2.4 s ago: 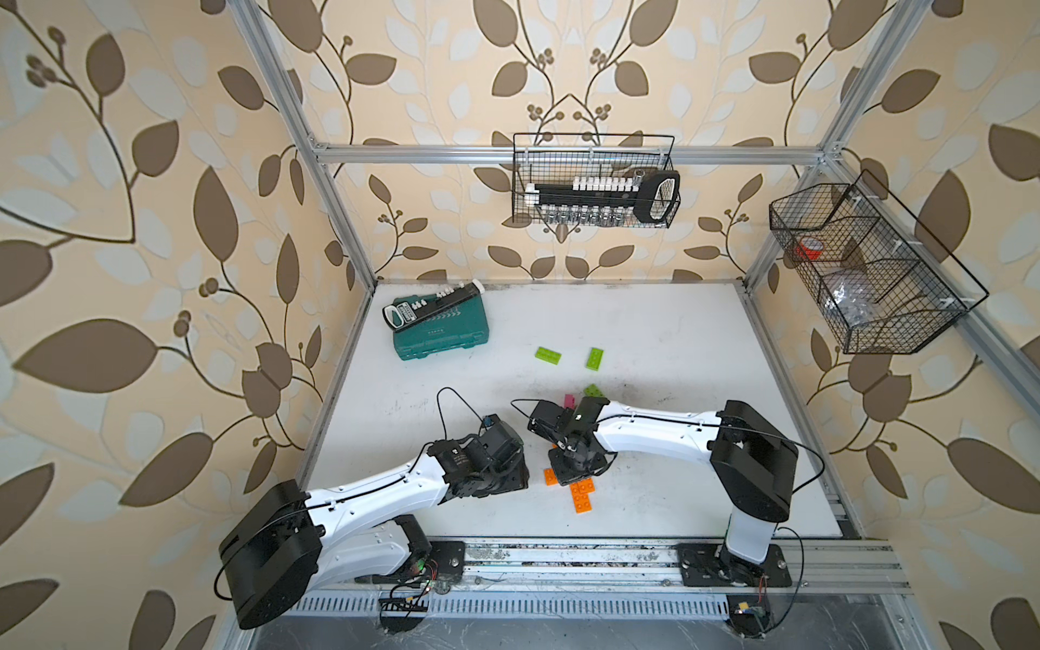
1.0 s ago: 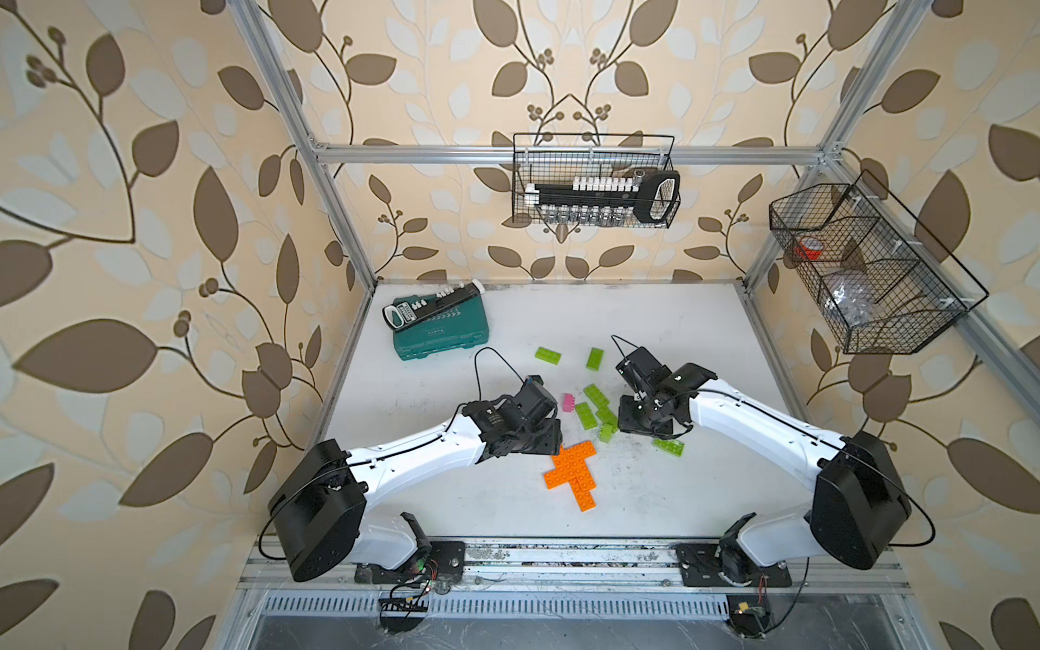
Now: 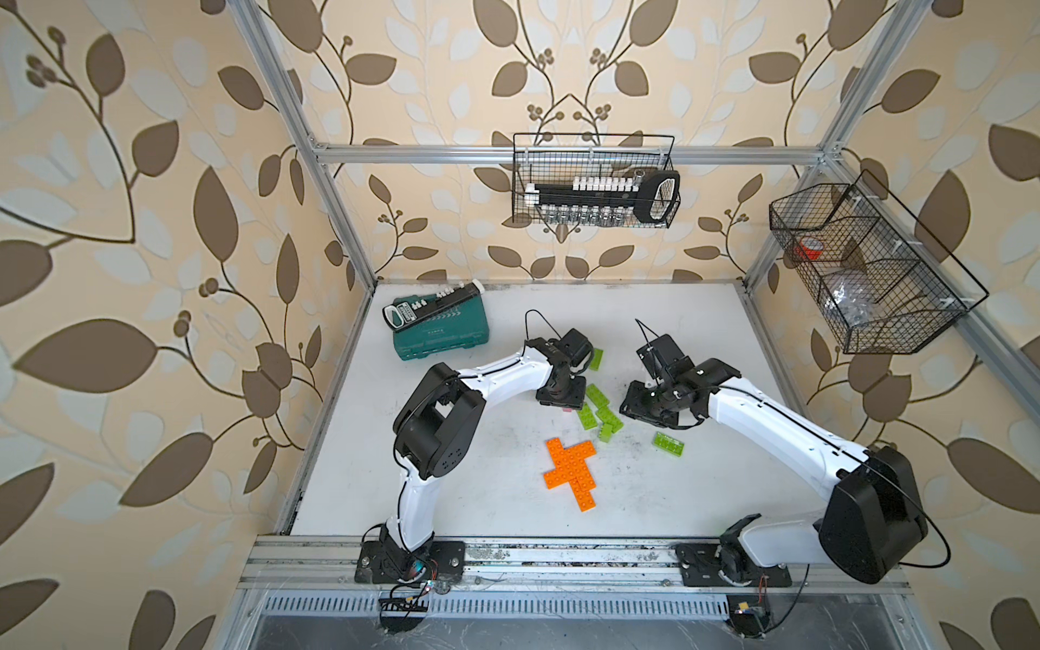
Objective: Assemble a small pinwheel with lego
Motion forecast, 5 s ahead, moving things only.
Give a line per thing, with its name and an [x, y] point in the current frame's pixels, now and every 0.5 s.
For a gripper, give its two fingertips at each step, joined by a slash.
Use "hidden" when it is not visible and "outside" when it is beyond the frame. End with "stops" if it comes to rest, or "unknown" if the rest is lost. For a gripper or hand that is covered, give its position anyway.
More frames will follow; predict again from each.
small pink lego brick: [569, 401] [567, 402] [565, 403] [564, 401] [560, 395] [553, 380] [554, 386] [545, 331] [538, 297] [538, 297] hidden
robot's left gripper: [559, 401]/[580, 404] [562, 402]/[576, 404] [566, 401]/[575, 403] [565, 400]/[573, 401] [557, 389]/[565, 389] [546, 370]/[554, 367] [551, 369]/[558, 366] [519, 392]/[537, 388] [508, 382]/[528, 380] [519, 344]/[547, 342] [518, 299]/[544, 300]
robot's right gripper: [622, 411]/[638, 416] [625, 414]/[641, 419] [626, 414]/[640, 419] [628, 407]/[645, 411] [626, 394]/[644, 396] [594, 384]/[613, 369] [574, 397]/[580, 363] [591, 395]/[610, 374] [611, 388]/[638, 382] [618, 379]/[641, 379] [611, 359]/[629, 359]

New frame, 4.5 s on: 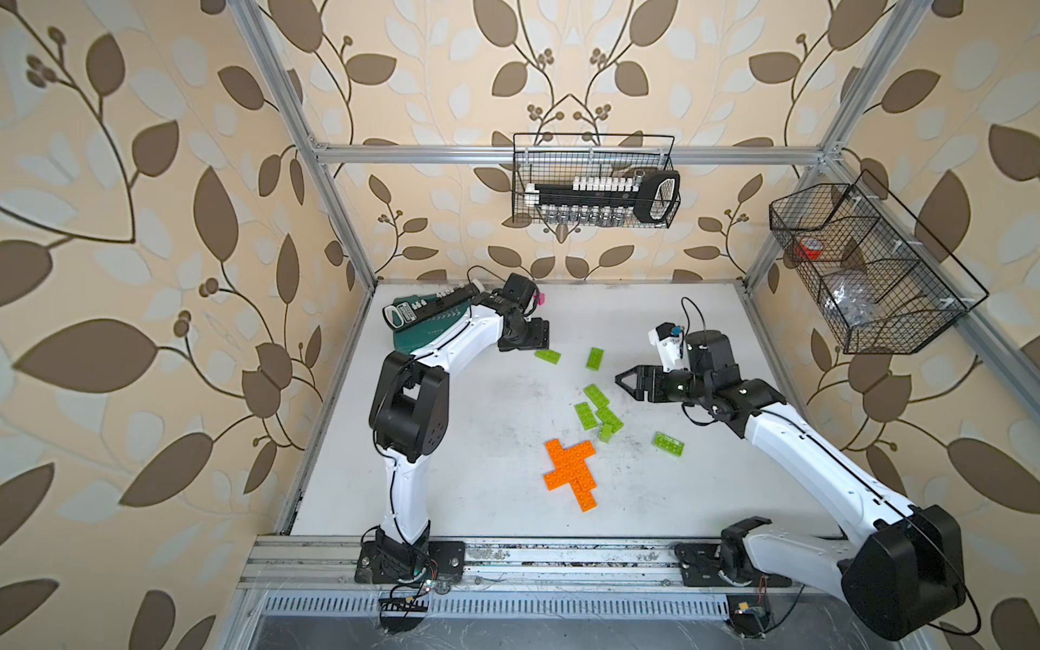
small pink lego brick: [538, 297] hidden hidden hidden hidden hidden hidden hidden hidden [573, 349] [582, 367]
robot's left gripper: [519, 344]/[547, 342] [518, 299]/[544, 300] [527, 294]/[549, 295] [535, 292]/[547, 292] [535, 292]/[547, 292] [536, 295]/[548, 296] [538, 294]/[547, 295] [538, 301]/[548, 302] [559, 316]/[570, 321] [567, 351]/[576, 362] [586, 376]/[590, 390]
robot's right gripper: [618, 379]/[641, 379] [611, 359]/[629, 359] [601, 352]/[618, 355] [600, 352]/[616, 355] [602, 351]/[617, 355] [603, 352]/[618, 355] [604, 351]/[618, 355] [610, 352]/[626, 354] [633, 355]/[649, 359] [637, 380]/[651, 385] [613, 393]/[622, 399]

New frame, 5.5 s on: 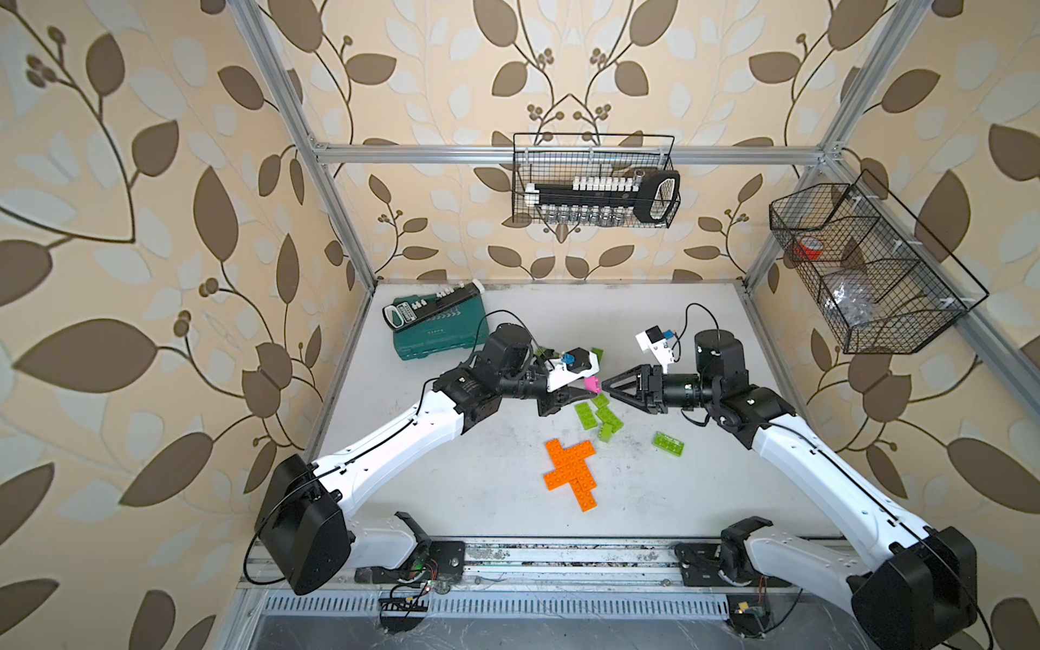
small pink lego brick: [591, 385] [591, 387] [591, 388] [591, 389] [600, 405] hidden hidden hidden hidden hidden hidden
robot's left gripper: [592, 377]/[595, 393] [594, 380]/[596, 397] [595, 381]/[597, 398] [595, 379]/[597, 399] [577, 359]/[594, 404] [494, 406]/[536, 405] [495, 463]/[532, 453] [500, 471]/[539, 464] stops
robot's right gripper: [604, 387]/[610, 394] [597, 387]/[601, 392] [595, 388]/[597, 391] [595, 388]/[597, 391] [602, 394]/[606, 396] [593, 455]/[602, 452] [571, 461]/[580, 457] [570, 459]/[579, 456] [568, 460]/[577, 457] [567, 464]/[576, 461] [566, 469]/[575, 465]

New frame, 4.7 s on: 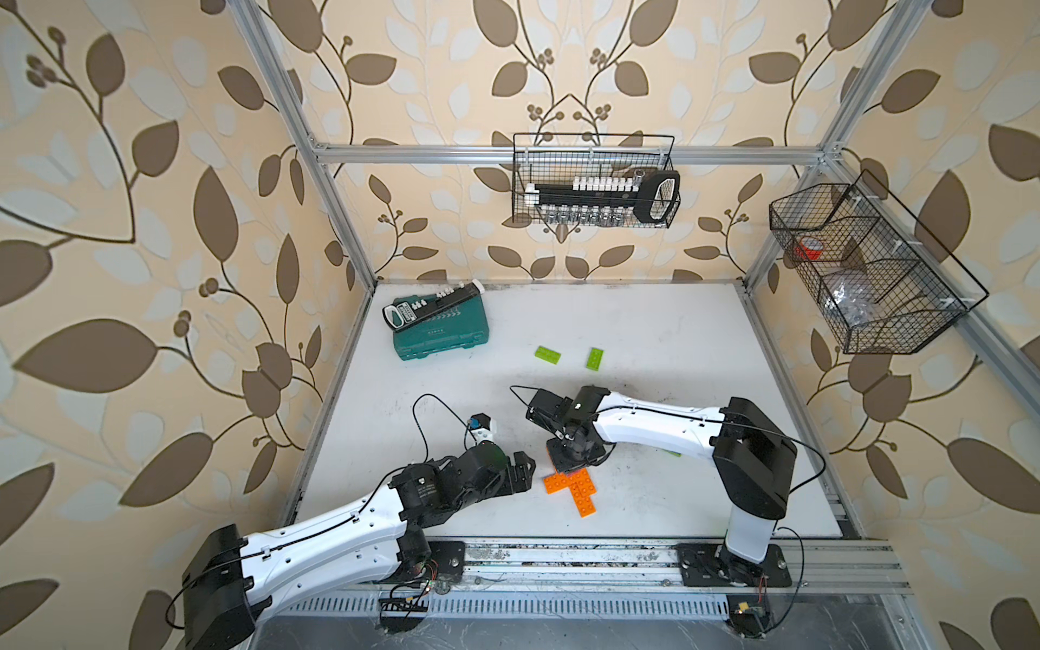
small pink lego brick: hidden hidden hidden [621, 380] [638, 356] [639, 353] [639, 353] hidden hidden hidden hidden
orange lego pinwheel: [570, 476] [569, 478] [586, 446] [619, 390] [636, 366] stops
robot's left gripper: [494, 471]/[533, 464] [490, 471]/[529, 464] [482, 459]/[520, 448] [529, 394]/[567, 389] [556, 378]/[592, 377] [556, 381]/[592, 381] [548, 393]/[584, 393] [538, 450]/[577, 456] [531, 440]/[569, 438] [532, 442]/[569, 440] [549, 435]/[587, 436]
robot's right gripper: [566, 467]/[575, 463] [566, 469]/[576, 466] [567, 451]/[576, 448] [628, 370]/[637, 370] [631, 355]/[640, 355] [635, 352]/[643, 352] [631, 351]/[650, 351] [604, 387]/[624, 382] [592, 398]/[608, 392] stops

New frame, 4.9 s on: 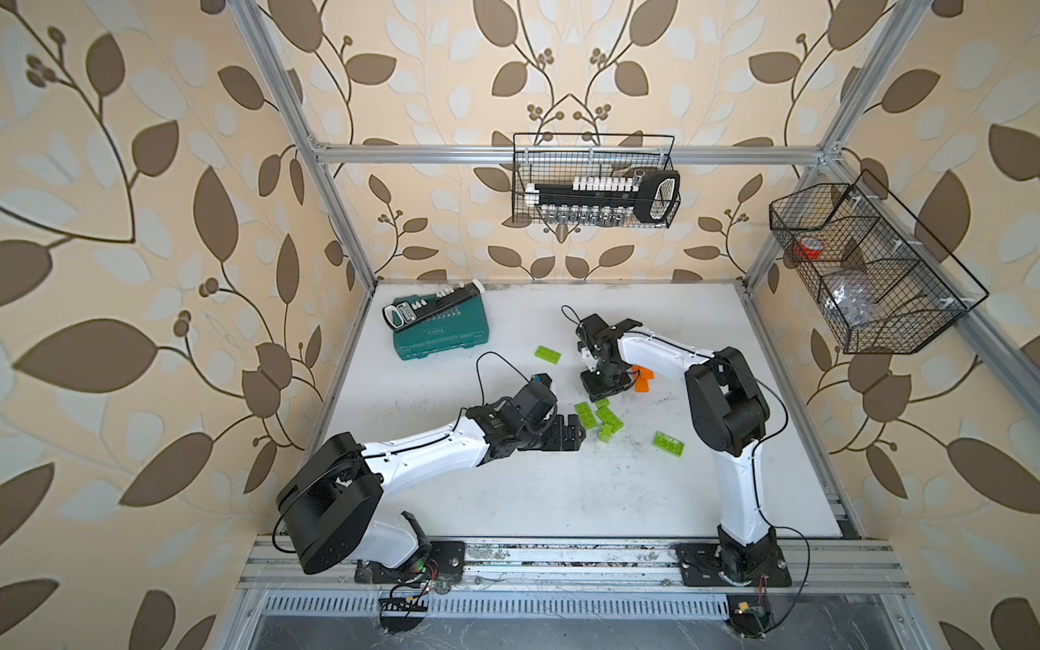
lime green lego brick: [596, 396] [605, 392] [588, 416] [578, 448] [572, 468] stops
robot's left gripper: [546, 435]/[584, 434] [551, 433]/[589, 434] [513, 421]/[548, 412] [498, 460]/[534, 448] [500, 464]/[536, 451] [498, 466]/[534, 453] [504, 446]/[543, 439] [551, 435]/[590, 441] [580, 461]/[620, 475] [579, 458]/[618, 468] [585, 445]/[620, 454]
robot's right gripper: [594, 399]/[602, 396] [601, 393]/[610, 390] [587, 408]/[597, 406] [574, 460]/[584, 458] [570, 470]/[580, 468] [566, 472]/[581, 469] [578, 444]/[594, 442] [646, 430]/[664, 432] [658, 426]/[679, 434] [653, 442]/[674, 451] [663, 427]/[682, 440]

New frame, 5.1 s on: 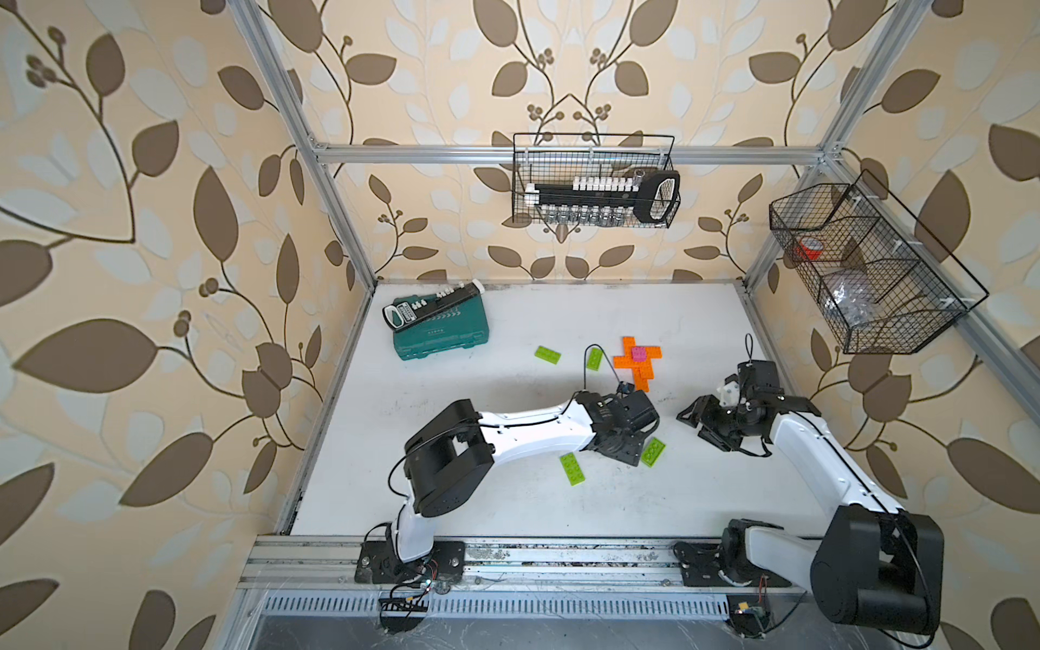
lime green lego brick: [652, 452] [652, 452] hidden hidden hidden [598, 369] [596, 351] [595, 346] [596, 341] hidden [567, 440]
robot's left gripper: [603, 440]/[634, 452] [634, 443]/[660, 459] [641, 452]/[660, 466] [643, 461]/[655, 470] [625, 439]/[638, 444] [580, 377]/[590, 375] [596, 365]/[602, 364] [594, 359]/[599, 358] [594, 358]/[599, 357] [537, 384]/[569, 381] [477, 448]/[518, 442]
robot's right gripper: [680, 418]/[697, 433] [700, 415]/[712, 433] [699, 415]/[712, 433] [701, 415]/[713, 433] [679, 409]/[693, 424] [616, 366]/[624, 374] [592, 337]/[589, 339] [594, 339]/[590, 341] [594, 343]/[592, 344] [585, 367]/[591, 367] [564, 431]/[574, 428]

